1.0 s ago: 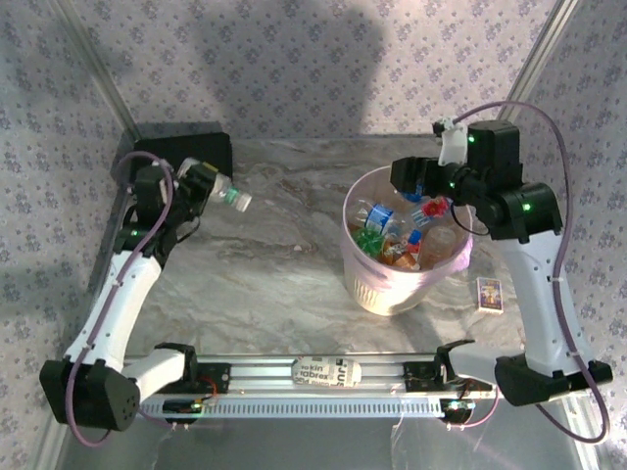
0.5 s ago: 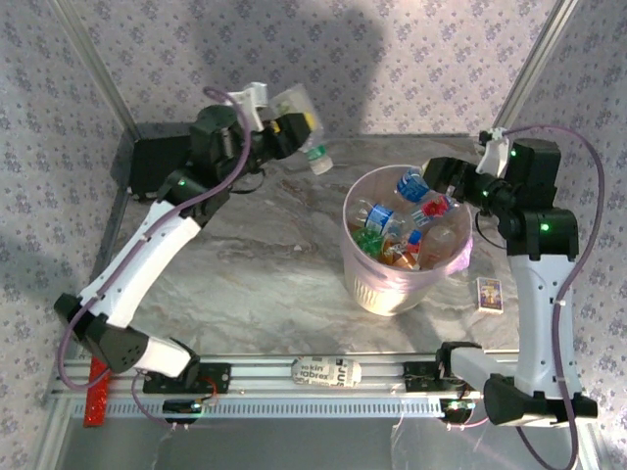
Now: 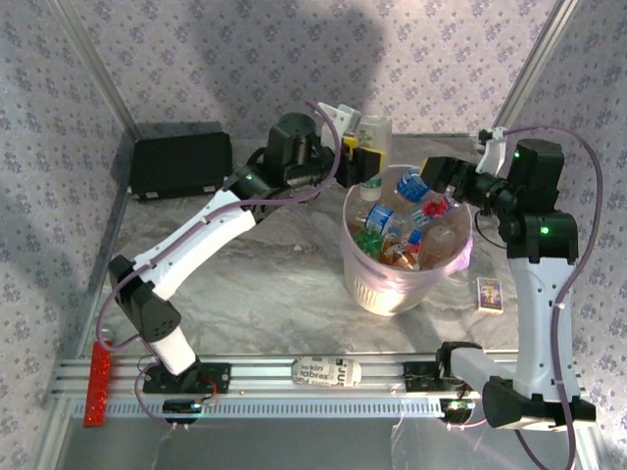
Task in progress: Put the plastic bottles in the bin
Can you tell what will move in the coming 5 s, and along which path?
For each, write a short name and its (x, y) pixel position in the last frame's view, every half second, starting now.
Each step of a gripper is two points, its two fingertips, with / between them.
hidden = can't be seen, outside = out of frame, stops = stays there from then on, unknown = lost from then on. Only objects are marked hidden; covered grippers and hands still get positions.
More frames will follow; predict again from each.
clear bottle with green label: (372, 154) (385, 157) (388, 169) (389, 178) (388, 185) (387, 191) (385, 193) (384, 192) (375, 192) (341, 192) (304, 194)
white bin with pink liner: (404, 239) (404, 239) (404, 239) (404, 239) (404, 239) (404, 239) (403, 239) (402, 239) (395, 238) (364, 236) (334, 234)
robot's left gripper: (367, 147)/(382, 155) (378, 151)/(393, 161) (383, 164)/(397, 176) (380, 168)/(400, 185) (365, 159)/(393, 184) (331, 160)/(362, 175) (324, 175)/(353, 186) (300, 163)/(331, 172) (214, 180)/(249, 177) (193, 210)/(227, 201) (184, 228)/(218, 217)
robot's right gripper: (424, 165)/(447, 172) (420, 165)/(442, 172) (420, 154)/(441, 161) (400, 132)/(412, 134) (406, 168)/(416, 169) (440, 148)/(451, 151) (424, 161)/(433, 164) (457, 167)/(476, 177) (441, 200)/(464, 216) (399, 199)/(423, 210) (334, 183)/(359, 190)

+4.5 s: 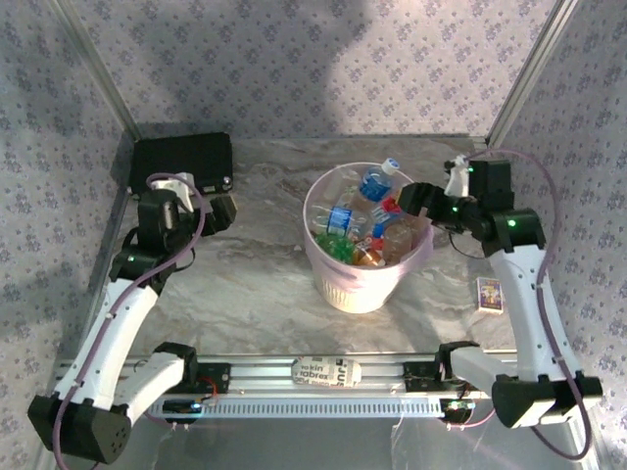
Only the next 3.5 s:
clear bottle with green label: (341, 192) (304, 194) (266, 197) stops
white bin with pink liner: (364, 236) (334, 234) (304, 231) stops
robot's left gripper: (194, 209)/(228, 201) (184, 228)/(218, 217) (181, 231)/(214, 219) (164, 241)/(199, 229) (161, 237)/(195, 226) (159, 231)/(192, 220) (171, 231)/(204, 224) (171, 230)/(204, 224)
robot's right gripper: (400, 199)/(424, 211) (335, 183)/(360, 190) (361, 152)/(392, 161) (423, 200)/(457, 210) (427, 217)/(461, 222) (414, 222)/(447, 221) (421, 226)/(454, 228) (420, 225)/(454, 227)

